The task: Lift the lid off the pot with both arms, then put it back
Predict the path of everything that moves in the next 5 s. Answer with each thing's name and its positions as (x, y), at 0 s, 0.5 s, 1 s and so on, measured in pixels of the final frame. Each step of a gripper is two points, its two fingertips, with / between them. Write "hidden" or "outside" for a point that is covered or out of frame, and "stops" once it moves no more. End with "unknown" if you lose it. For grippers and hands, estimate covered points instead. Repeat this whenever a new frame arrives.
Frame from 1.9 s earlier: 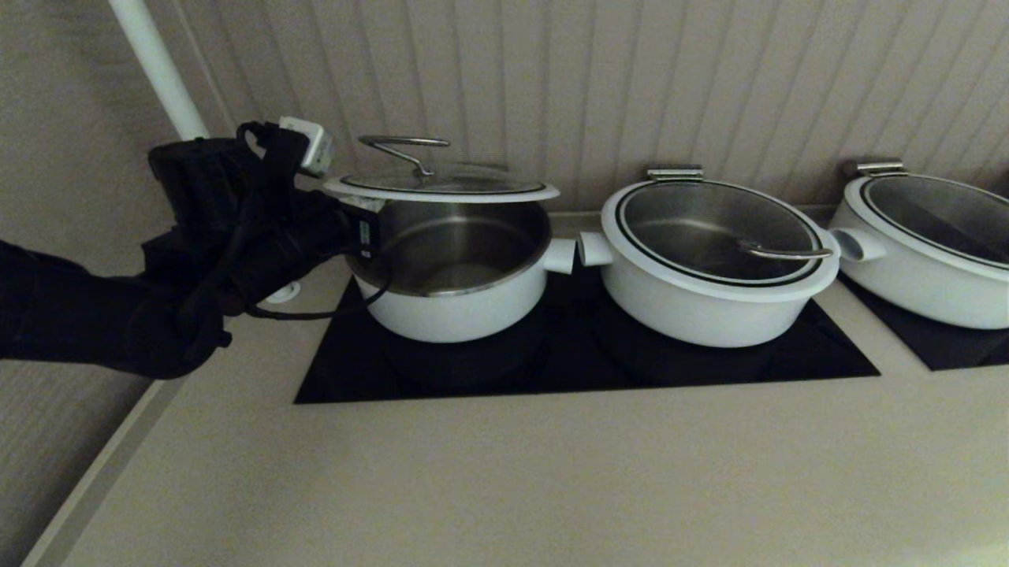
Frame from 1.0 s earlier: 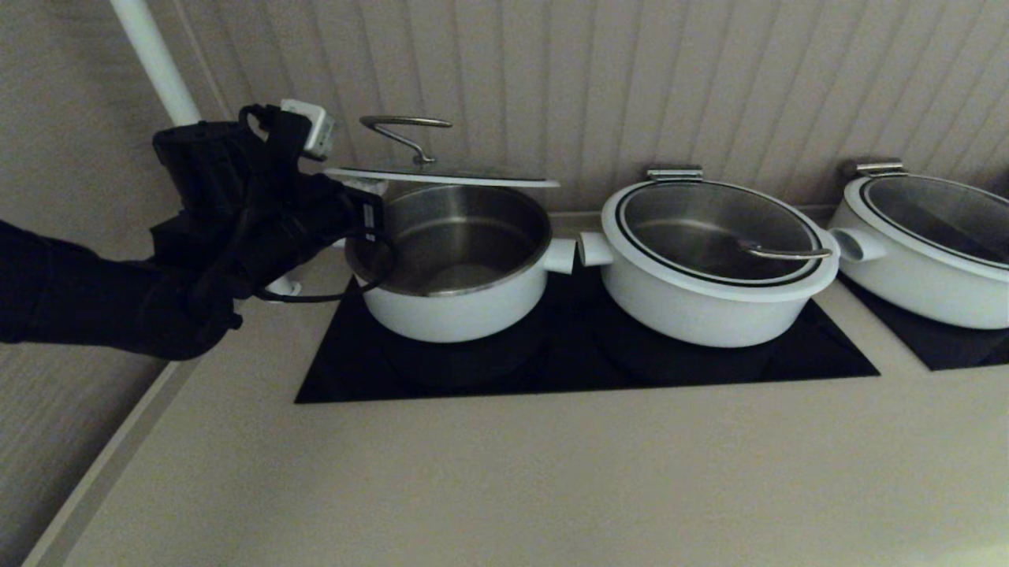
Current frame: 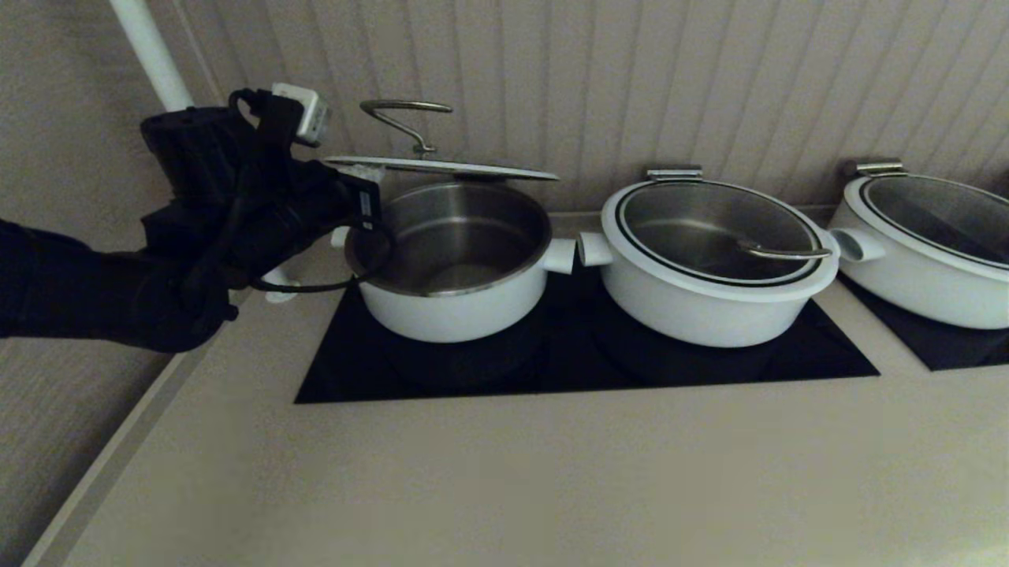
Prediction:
glass pot lid with white rim and metal handle: (443, 169) (443, 160) (443, 155) (443, 150) (444, 138) (444, 126) (445, 114) (447, 106) (448, 104) (449, 97) (449, 93)
robot's left gripper: (378, 162)/(381, 162) (376, 142)/(378, 143) (376, 142)/(379, 143) (378, 131)/(380, 132) (385, 111)/(387, 112) (386, 91)/(388, 92) (381, 67)/(384, 68) (380, 45)/(383, 45) (384, 50)/(386, 50) (384, 32)/(387, 33) (388, 30)/(391, 30)

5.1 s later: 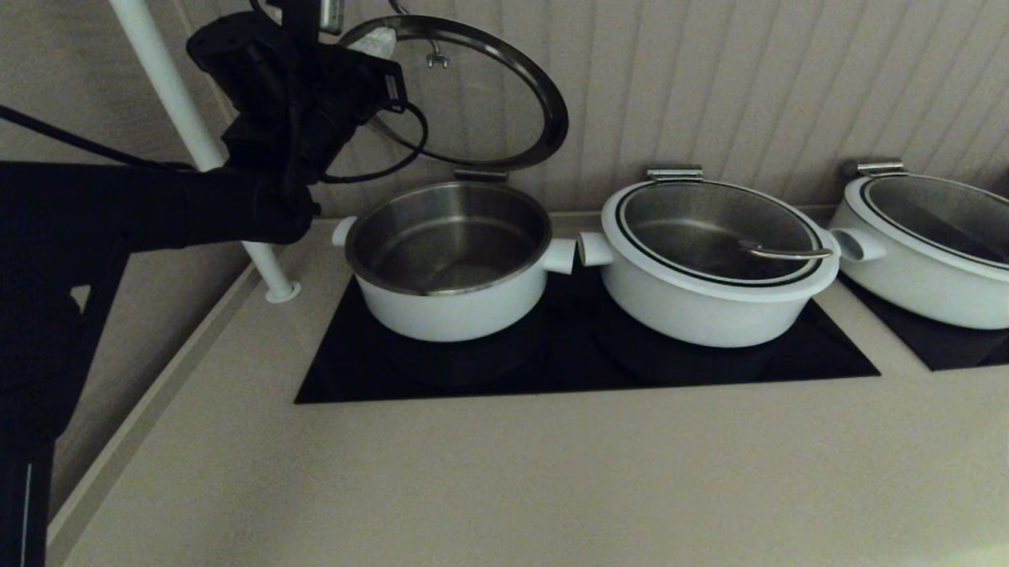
robot's left gripper: (389, 31)/(392, 31) (387, 30)/(390, 30) (382, 26)/(384, 27) (377, 43)/(380, 43) (373, 46)/(376, 46) (357, 48)/(360, 49) (357, 21)/(359, 21) outside outside (379, 10)/(382, 10) (383, 15)/(386, 16)

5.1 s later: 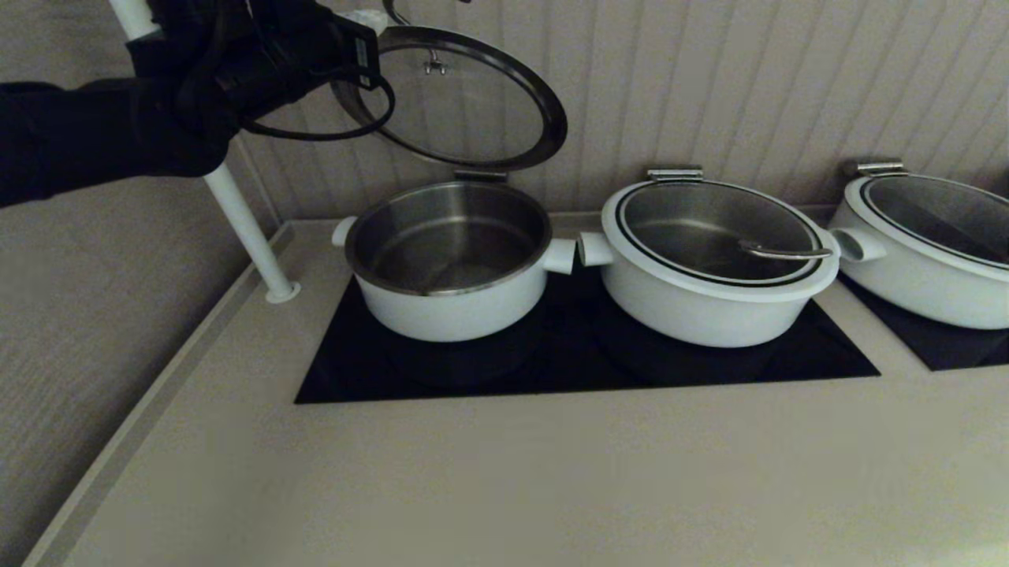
robot's left gripper: (384, 17)/(386, 18) (386, 25)/(389, 26) (387, 27)/(390, 28) (384, 13)/(387, 14) outside (394, 20)/(396, 21) (397, 33)/(399, 34) (394, 40)/(397, 41) (389, 36)/(392, 37) (383, 32)/(386, 33) (377, 25)/(380, 26)

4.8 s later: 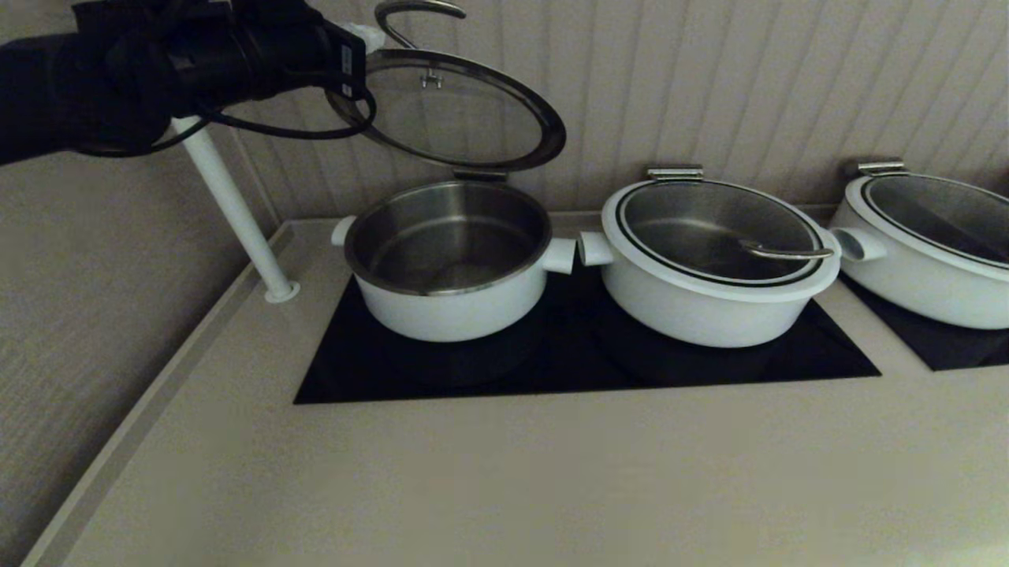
glass pot lid with white rim and metal handle: (446, 110) (446, 110) (446, 112) (445, 134) (444, 156) (443, 169) (443, 176) (443, 182) (443, 192) (445, 203) (445, 208)
robot's left gripper: (380, 31)/(383, 32) (378, 25)/(381, 26) (388, 42)/(391, 43) (393, 80)/(396, 81) (392, 121)/(394, 122) (389, 133)/(391, 135) (389, 156)/(391, 157) (388, 173)/(390, 174) (382, 187)/(384, 189) (381, 209)/(383, 210) (382, 220)/(384, 221)

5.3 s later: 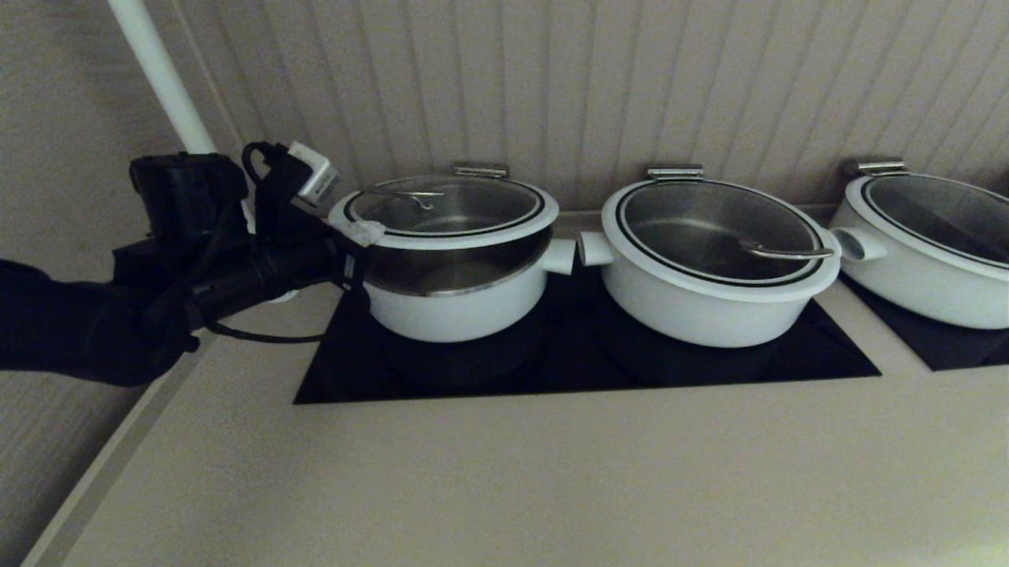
glass pot lid with white rim and metal handle: (445, 211) (446, 218) (448, 224) (448, 230) stops
robot's left gripper: (383, 225)/(385, 227) (386, 241)/(388, 242) (389, 250)/(391, 251) (394, 262)/(396, 263) (398, 271)/(400, 272) (394, 275)/(396, 276) (385, 263)/(387, 264) (373, 273)/(375, 275) (350, 283)/(352, 284) (299, 273)/(302, 275) (249, 292)/(252, 294)

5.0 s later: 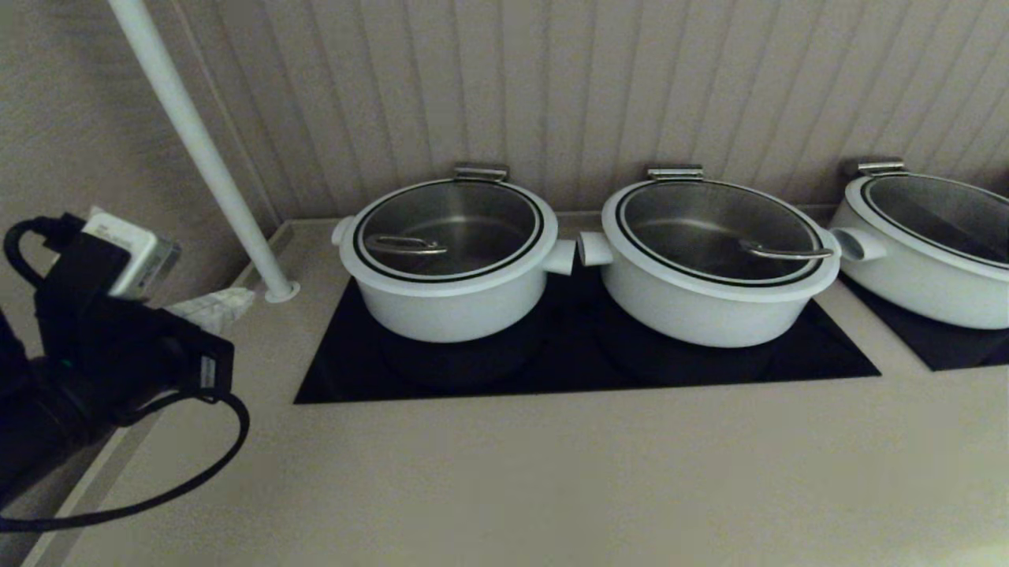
robot's left gripper: (249, 292)/(252, 294) (192, 377)/(196, 378) (138, 496)/(142, 497) outside outside outside stops

